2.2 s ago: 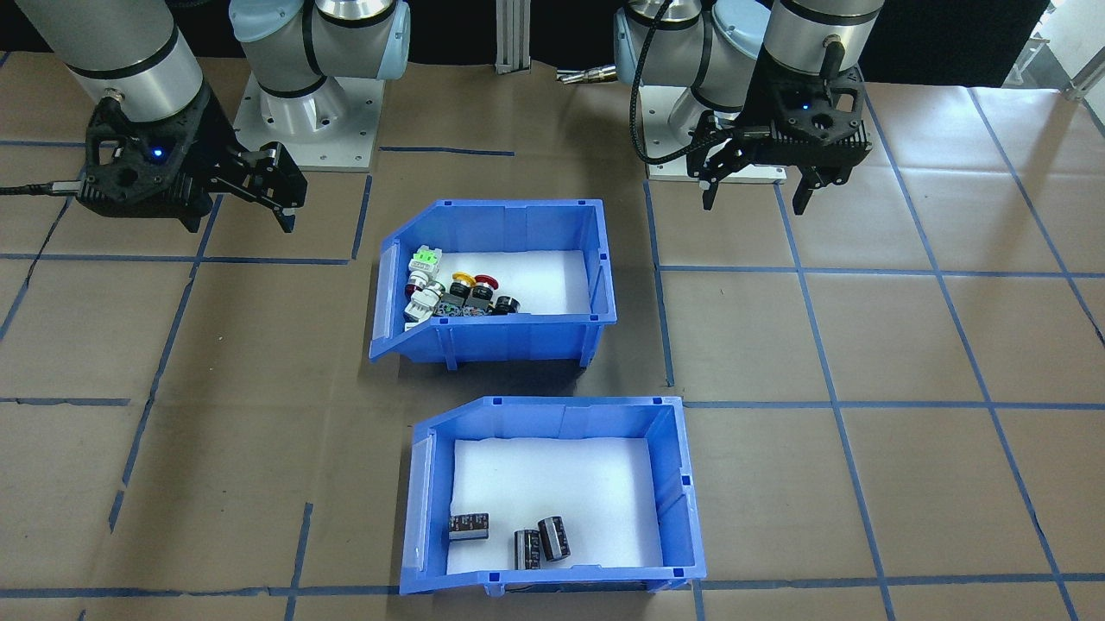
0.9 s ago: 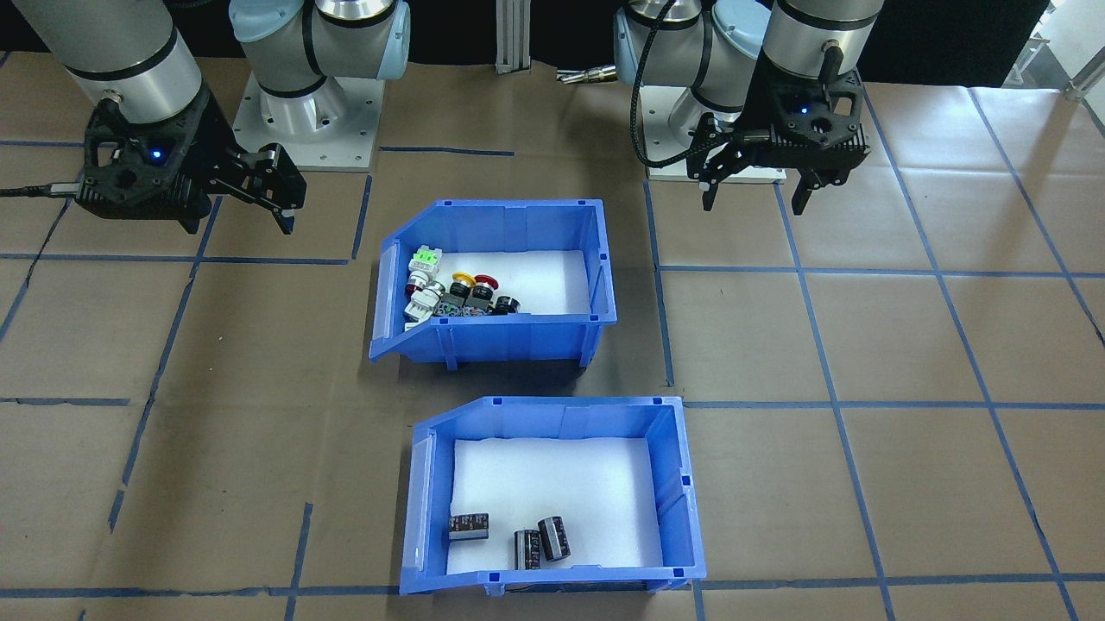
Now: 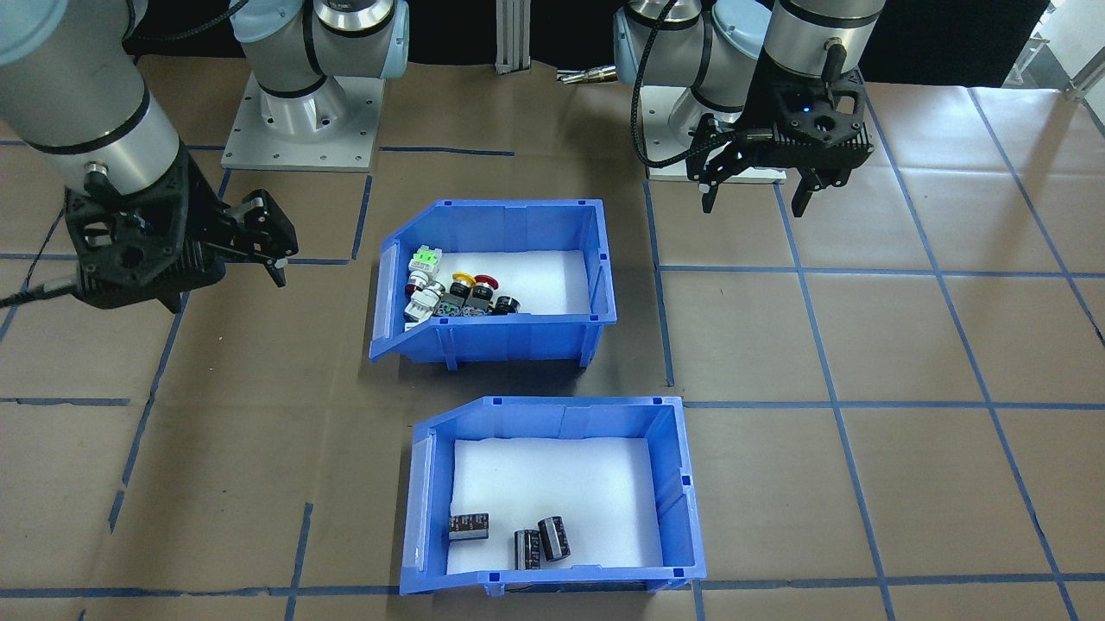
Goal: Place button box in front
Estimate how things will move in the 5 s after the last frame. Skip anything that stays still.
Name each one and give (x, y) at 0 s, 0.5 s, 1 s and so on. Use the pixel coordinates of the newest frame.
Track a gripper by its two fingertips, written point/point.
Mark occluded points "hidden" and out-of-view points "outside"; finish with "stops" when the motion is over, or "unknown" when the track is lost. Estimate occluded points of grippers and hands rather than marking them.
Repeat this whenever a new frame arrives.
blue bin with push buttons: (495, 281) (495, 281) (495, 281) (495, 281) (495, 281) (495, 281) (495, 281) (495, 281) (495, 281) (514, 297) (542, 322)
blue bin with black capacitors: (552, 495) (552, 495) (552, 495) (552, 495) (552, 495) (552, 495) (552, 495) (543, 504) (532, 513) (420, 516) (251, 517)
robot's left gripper: (793, 213)/(709, 209) (777, 204)/(700, 213) (728, 168)/(684, 204) (662, 128)/(655, 172) (614, 130)/(611, 177) (573, 151)/(573, 197) (550, 169)/(550, 214) (530, 196)/(530, 241) (524, 223)/(524, 248) (518, 238)/(518, 238) (517, 250)/(517, 250)
robot's right gripper: (279, 281)/(182, 305) (330, 338)/(245, 402) (446, 355)/(399, 435) (539, 339)/(522, 416) (571, 350)/(568, 422) (579, 381)/(578, 448) (575, 400)/(574, 445) (578, 424)/(578, 433) (569, 433)/(569, 433) (482, 457)/(482, 457) (296, 466)/(296, 466)

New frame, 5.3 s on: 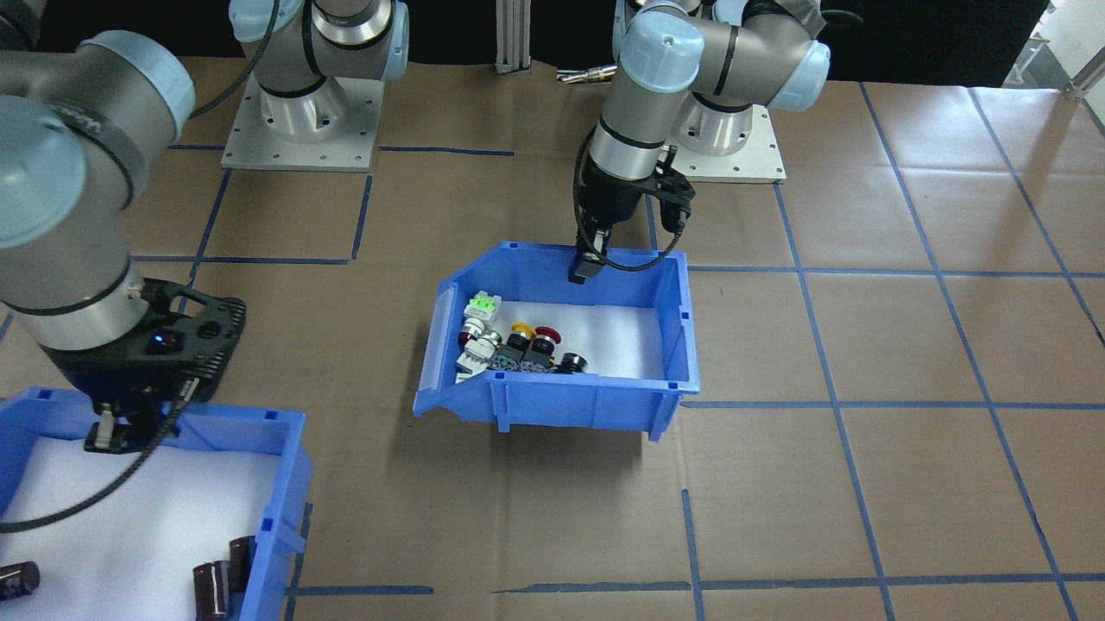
blue bin with push buttons: (561, 338) (606, 409) (650, 480) (561, 517) (492, 545) stops
blue bin with black capacitors: (138, 517) (127, 431) (116, 345) (119, 336) (127, 328) (151, 313) (175, 299) (213, 285) (275, 271) (337, 257) (384, 256)
robot's left gripper: (574, 280)/(574, 280) (673, 327)/(673, 327) (661, 408)/(661, 408) (568, 449)/(567, 457) (515, 442)/(506, 508) (541, 393)/(524, 455) (698, 290)/(658, 339) (781, 163)/(706, 179) (793, 145)/(712, 137) (797, 145)/(717, 137) (806, 151)/(725, 145)
robot's right gripper: (177, 432)/(177, 432) (102, 353)/(102, 353) (130, 271)/(130, 271) (137, 260)/(137, 260) (135, 258)/(134, 258) (135, 258)/(134, 258) (158, 246)/(158, 246) (248, 216)/(247, 217) (328, 200)/(328, 201) (379, 193)/(379, 194) (404, 198)/(404, 198)

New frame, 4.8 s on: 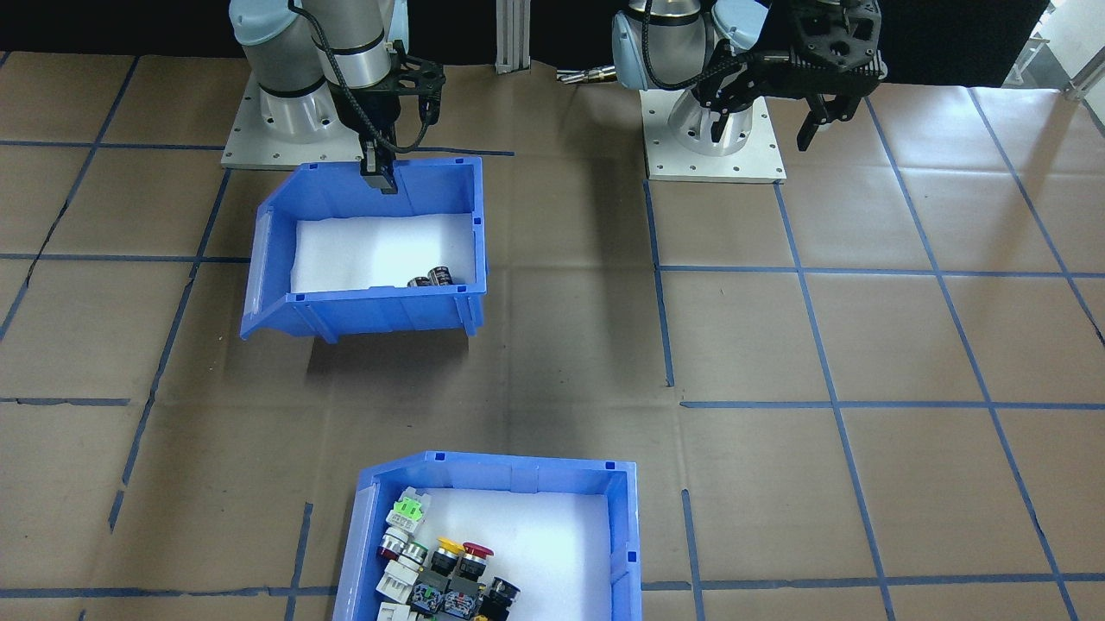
blue bin with black capacitors: (370, 250) (399, 261) (424, 269) (446, 276) (450, 276) stops
robot's left gripper: (800, 146)/(719, 138) (807, 156)/(725, 150) (780, 162)/(699, 151) (767, 162)/(687, 149) (777, 162)/(696, 151) (778, 162)/(698, 150) (782, 158)/(700, 147) stops
robot's right gripper: (392, 192)/(392, 192) (421, 206)/(421, 206) (453, 219)/(453, 219) (468, 220)/(468, 221) (476, 192)/(471, 231) (475, 193)/(469, 232) (448, 179)/(431, 224) (354, 186)/(302, 233) (271, 221)/(178, 244) (273, 260)/(182, 260) (275, 261)/(186, 256)

